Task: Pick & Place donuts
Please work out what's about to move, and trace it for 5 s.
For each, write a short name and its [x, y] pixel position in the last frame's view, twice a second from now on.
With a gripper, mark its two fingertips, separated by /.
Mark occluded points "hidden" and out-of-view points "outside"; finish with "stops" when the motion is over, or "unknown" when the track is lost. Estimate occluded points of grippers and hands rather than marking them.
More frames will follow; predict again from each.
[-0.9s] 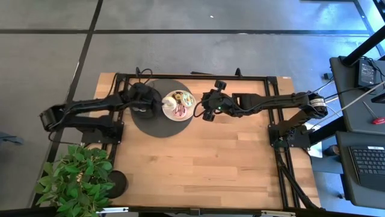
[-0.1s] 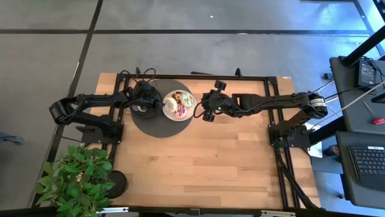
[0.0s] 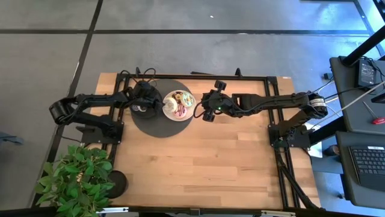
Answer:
robot's left gripper: [164, 104]/[165, 105] [163, 104]/[165, 105] [162, 99]/[166, 102] [158, 97]/[160, 102] [148, 97]/[150, 103] [145, 97]/[147, 102] [145, 96]/[147, 101] [147, 96]/[149, 101] stops
robot's right gripper: [202, 99]/[204, 94] [202, 99]/[204, 94] [203, 99]/[205, 95] [222, 113]/[223, 109] [235, 116]/[236, 113] [239, 118]/[240, 114] stops

